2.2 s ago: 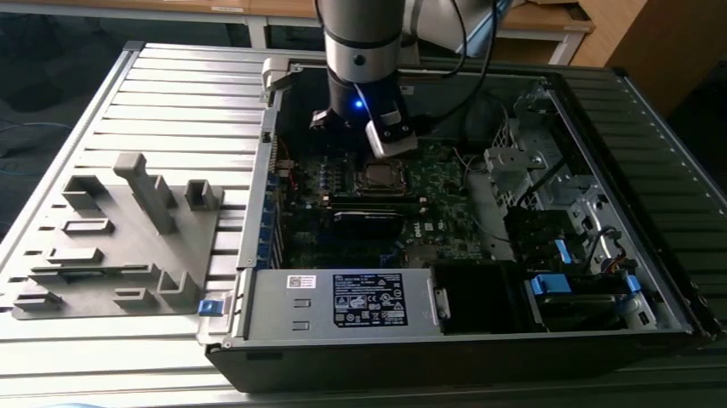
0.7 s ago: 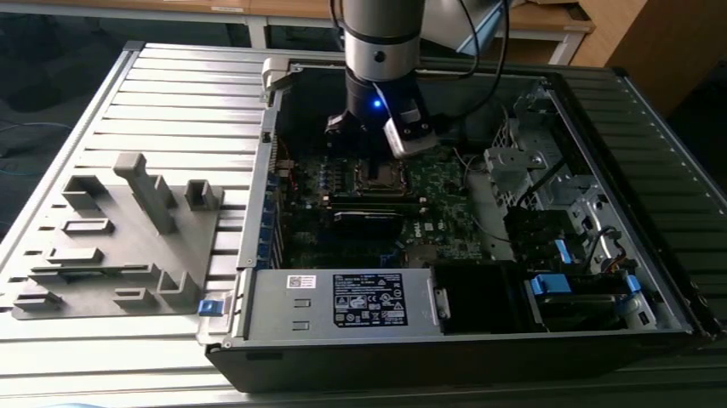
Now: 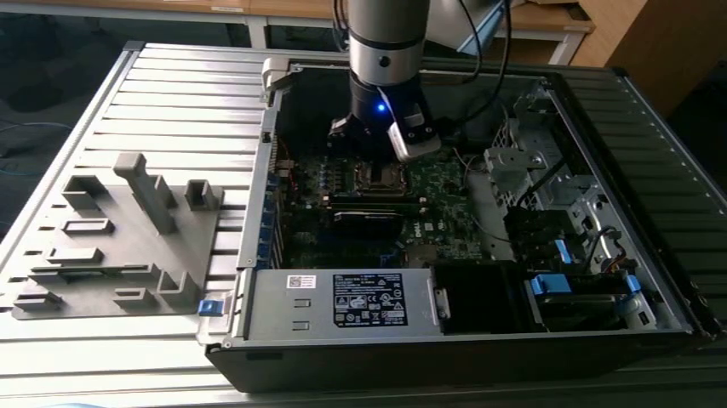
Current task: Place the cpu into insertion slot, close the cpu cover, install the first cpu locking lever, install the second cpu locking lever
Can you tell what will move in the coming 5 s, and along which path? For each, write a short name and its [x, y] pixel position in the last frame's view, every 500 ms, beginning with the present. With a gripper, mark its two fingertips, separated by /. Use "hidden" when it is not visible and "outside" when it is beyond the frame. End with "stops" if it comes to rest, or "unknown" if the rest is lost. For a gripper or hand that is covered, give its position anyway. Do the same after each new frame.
gripper: [379, 180]/[379, 180] [379, 183]/[378, 183] [377, 185]/[377, 185] [376, 186]/[375, 185] [374, 186]/[373, 186] [370, 188]/[369, 188] [367, 190]/[366, 190] stops

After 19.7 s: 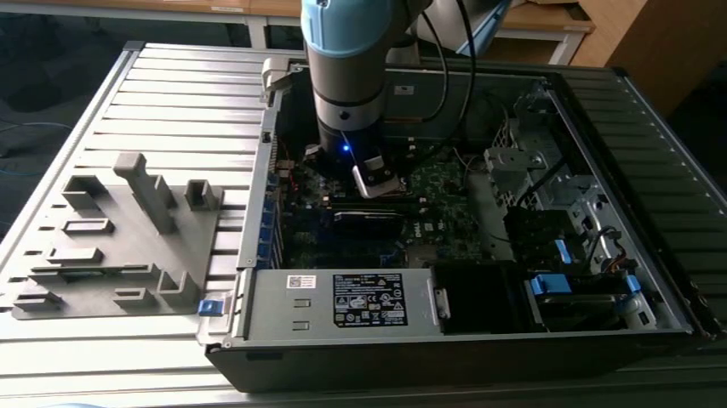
gripper: [354, 194]/[354, 194] [355, 193]/[354, 193] [355, 190]/[355, 190] [355, 191]/[355, 191] [355, 191]/[355, 191] [356, 191]/[355, 191] [356, 192]/[356, 192] [356, 192]/[356, 192] [357, 189]/[356, 188] [357, 179]/[357, 179] [358, 174]/[358, 174]

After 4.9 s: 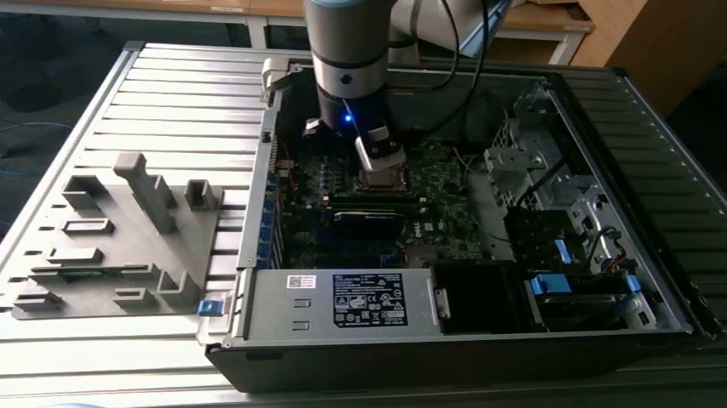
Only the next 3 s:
gripper: [358, 174]/[358, 174] [364, 174]/[363, 174] [372, 174]/[372, 174] [379, 173]/[379, 173] [382, 171]/[381, 171] stops

